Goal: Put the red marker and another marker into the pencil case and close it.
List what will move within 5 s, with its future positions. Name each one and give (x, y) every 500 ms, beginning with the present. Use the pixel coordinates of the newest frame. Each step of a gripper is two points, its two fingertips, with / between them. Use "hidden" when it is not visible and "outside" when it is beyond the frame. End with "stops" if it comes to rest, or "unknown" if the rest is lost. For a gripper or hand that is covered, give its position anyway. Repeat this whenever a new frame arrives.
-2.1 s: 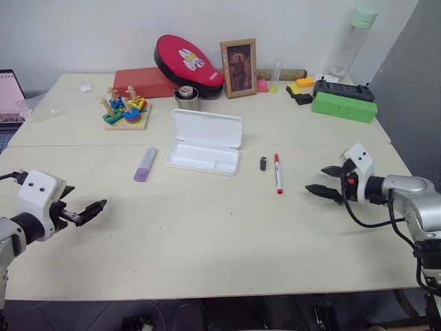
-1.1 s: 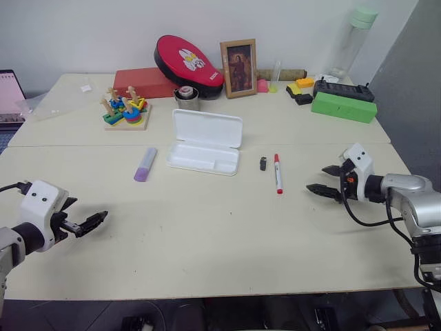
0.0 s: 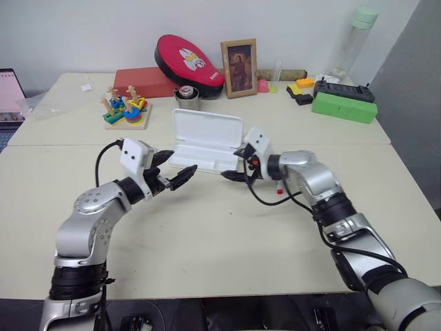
white plastic pencil case: (205, 142) (209, 143) (210, 149) (198, 174) (195, 179) stops
red and white marker: (278, 174) hidden hidden (278, 174) (278, 174) (278, 174) (277, 173) (276, 144) (217, 151) (183, 180) (192, 184)
left gripper: (174, 152)/(198, 166) (182, 152)/(204, 167) (180, 155)/(203, 170) (181, 166)/(203, 183) (199, 168)/(219, 187) (239, 171)/(257, 196) (251, 166)/(267, 191) (241, 162)/(258, 186) (182, 182)/(206, 199) (148, 194)/(175, 207) (139, 187)/(169, 197)
right gripper: (234, 153)/(220, 173) (221, 162)/(213, 177) (216, 174)/(213, 182) (213, 202)/(212, 208) (223, 197)/(218, 210) (276, 166)/(259, 183) (281, 177)/(269, 184) (283, 150)/(277, 154) (231, 153)/(227, 160) (198, 178)/(197, 187) (203, 175)/(200, 190)

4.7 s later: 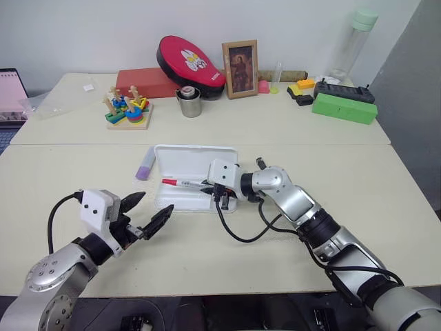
purple translucent marker: (145, 164) (145, 164) (145, 164) (128, 140) (111, 116) (132, 102) (151, 143) (170, 184) (178, 201) stops
left gripper: (146, 192)/(174, 205) (135, 183)/(165, 192) (112, 175)/(143, 177) (104, 151)/(130, 152) (96, 126)/(118, 128) (117, 112)/(135, 121) (139, 145)/(150, 157) (161, 178)/(164, 192) (179, 179)/(181, 201) (199, 154)/(207, 184) (221, 134)/(237, 160)
right gripper: (201, 182)/(200, 190) (204, 171)/(201, 190) (188, 125)/(175, 158) (201, 120)/(188, 153) (215, 115)/(202, 148) (231, 126)/(221, 158) (233, 142)/(224, 175) (235, 158)/(227, 191) (246, 160)/(235, 188) (260, 154)/(244, 174) (262, 157)/(251, 170)

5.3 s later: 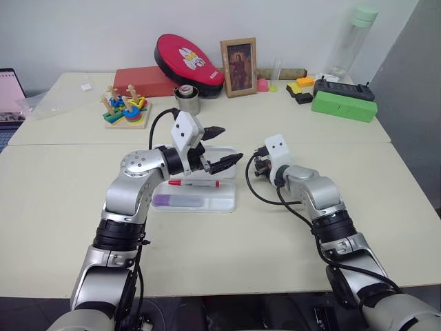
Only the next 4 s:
white plastic pencil case: (195, 179) (195, 179) (195, 179) (195, 179) (195, 179) (195, 179) (194, 185) (193, 191) (192, 196)
small black sharpener: (260, 164) (254, 168) (218, 190) (222, 201) (221, 201) (221, 201) hidden hidden hidden
left gripper: (225, 130)/(243, 154) (205, 155)/(218, 184) (184, 175)/(195, 205) (179, 171)/(191, 200) (153, 158)/(174, 182) (112, 167)/(141, 183) (116, 163)/(145, 177) (120, 160)/(149, 172) (108, 159)/(139, 166)
right gripper: (261, 161)/(256, 168) (254, 166)/(252, 171) (220, 184)/(216, 191) (222, 181)/(214, 194) (214, 138)/(202, 163) (214, 123)/(208, 139) (220, 134)/(214, 149) (225, 145)/(219, 159) (249, 148)/(239, 164)

